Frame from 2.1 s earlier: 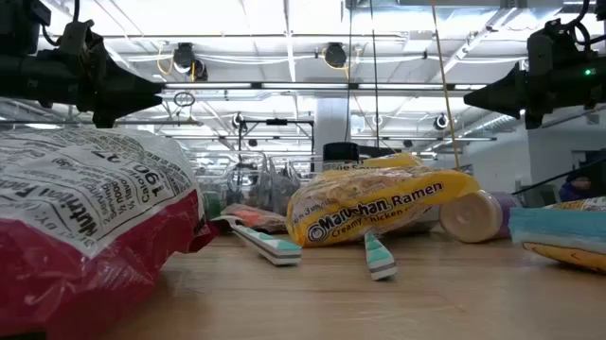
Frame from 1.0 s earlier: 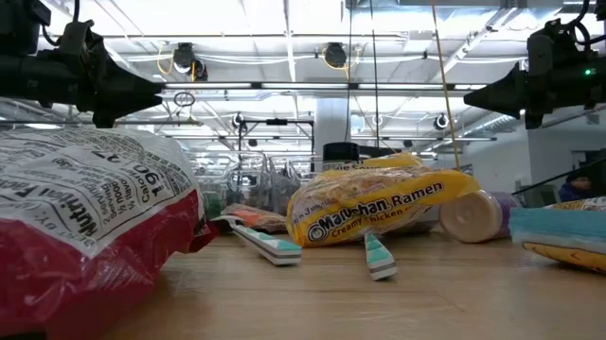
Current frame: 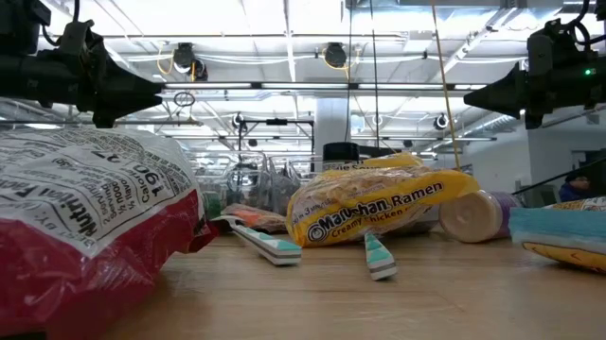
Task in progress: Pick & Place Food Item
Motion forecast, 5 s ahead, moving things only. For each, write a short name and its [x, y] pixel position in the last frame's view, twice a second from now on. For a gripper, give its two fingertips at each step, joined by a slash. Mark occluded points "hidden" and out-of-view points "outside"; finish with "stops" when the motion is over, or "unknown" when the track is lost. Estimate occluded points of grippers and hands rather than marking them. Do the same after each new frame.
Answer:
robot's left gripper: [165, 100]/[164, 90] [165, 100]/[164, 90] [165, 100]/[164, 90] [165, 100]/[164, 90] [158, 43]/[154, 26] outside outside outside outside [234, 4]/outside [231, 18]/outside
robot's right gripper: [464, 115]/[465, 115] [464, 115]/[465, 115] [465, 56]/[465, 56] [414, 18]/[414, 18] [372, 3]/[372, 4] [371, 4]/[371, 4] outside outside outside/[384, 5] [337, 31]/[342, 51] [346, 115]/[348, 123]

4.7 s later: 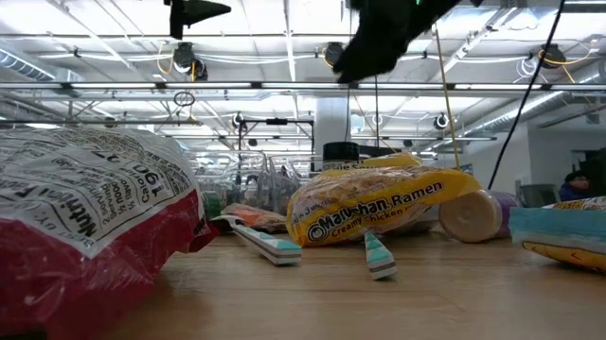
robot's left gripper: [232, 8]/outside [232, 22]/outside [231, 29]/[236, 0] [230, 33]/[235, 4] [230, 35]/[234, 5] [229, 36]/[235, 8] stops
robot's right gripper: [336, 80]/[341, 90] [349, 89]/[345, 102] [337, 105]/[335, 120] [338, 136]/[343, 152] [334, 147]/[346, 162] [332, 145]/[342, 157] stops

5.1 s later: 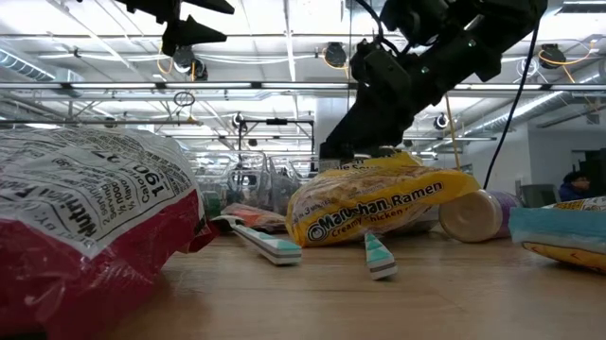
spice bottle with black cap: [334, 185] [304, 132] [282, 80] [277, 63] [273, 42] [272, 40] [272, 38] [272, 34] [275, 25] [276, 15] [272, 7]
robot's left gripper: [228, 38]/[235, 12] [232, 45]/[240, 18] [274, 50]/[277, 17] [272, 55]/[274, 24] [272, 57]/[273, 28] [274, 51]/[275, 26] [274, 46]/[275, 29] [275, 46]/[275, 27] [277, 39]/[278, 19] [278, 28]/[279, 8] outside
robot's right gripper: [329, 140]/[334, 150] [302, 82]/[308, 97] [289, 38]/[293, 56] [288, 20]/[291, 41] outside/[288, 24] outside/[287, 17] outside/[287, 16] outside/[287, 17] outside/[287, 10] outside/[301, 2] outside/[311, 4]

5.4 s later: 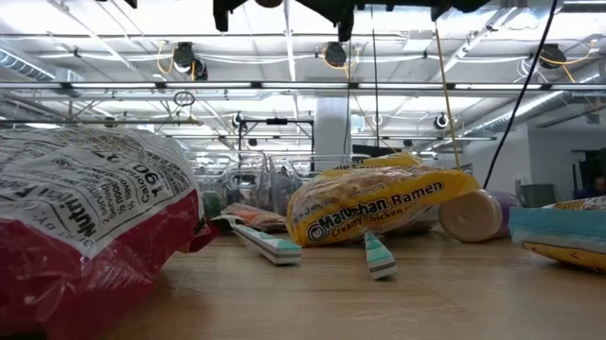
spice bottle with black cap: [270, 0] [275, 0] [285, 0] [290, 0] [289, 0] [289, 0] [289, 0] [289, 0] [289, 1] [288, 5] [287, 6]
robot's left gripper: outside outside outside outside outside outside [290, 0]/outside outside outside outside outside
robot's right gripper: outside outside/[290, 14] outside/[290, 14] outside/[290, 15] outside/[290, 10] outside/[290, 9] outside/[290, 10] outside/[290, 12] outside/[290, 18] [292, 12]/[293, 35] [292, 11]/[293, 34]

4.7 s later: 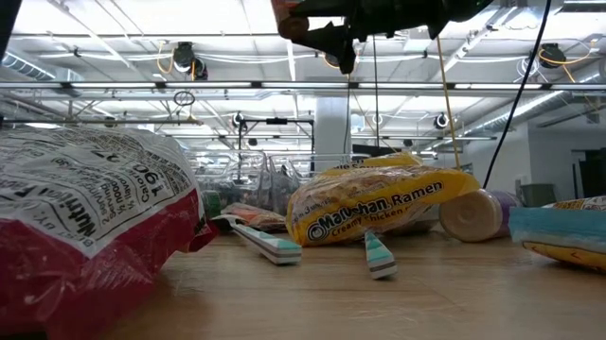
spice bottle with black cap: [287, 7] [287, 6] [287, 6] [279, 8] [238, 12] [187, 17] [147, 54] [121, 90] hidden hidden hidden
robot's left gripper: outside [291, 1]/outside [286, 1]/outside [279, 4]/outside [236, 14]/outside [187, 2]/outside [156, 56]/[160, 41] [143, 101]/[153, 93] [147, 146]/[165, 144] [141, 149]/[162, 147] [142, 161]/[162, 161]
robot's right gripper: [292, 14]/[293, 37] [292, 11]/[292, 33] [292, 11]/[293, 34] [292, 6]/[293, 38] outside/[315, 29] outside/[332, 16] outside/[328, 9] [330, 38]/[341, 59] [336, 58]/[348, 71] [338, 58]/[348, 74] [340, 60]/[350, 76]

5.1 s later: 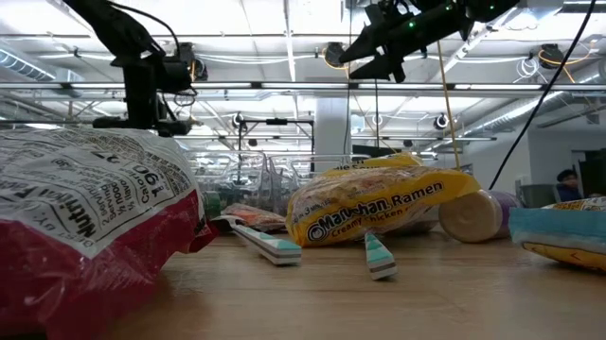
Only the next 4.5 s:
robot's left gripper: [141, 164]/[161, 164] [141, 168]/[161, 169] [142, 169]/[162, 169] [141, 175]/[161, 176] [140, 178]/[162, 178] [138, 177]/[164, 178] [142, 165]/[165, 165] [173, 135]/[189, 125] [224, 65]/[232, 45] [246, 8]/outside
robot's right gripper: [340, 61]/[350, 76] [341, 62]/[352, 77] [341, 62]/[352, 77] [341, 62]/[352, 77] [340, 61]/[352, 78] [340, 61]/[352, 78] [340, 61]/[352, 78] [338, 51]/[349, 68] [330, 52]/[341, 70] [324, 43]/[333, 63]

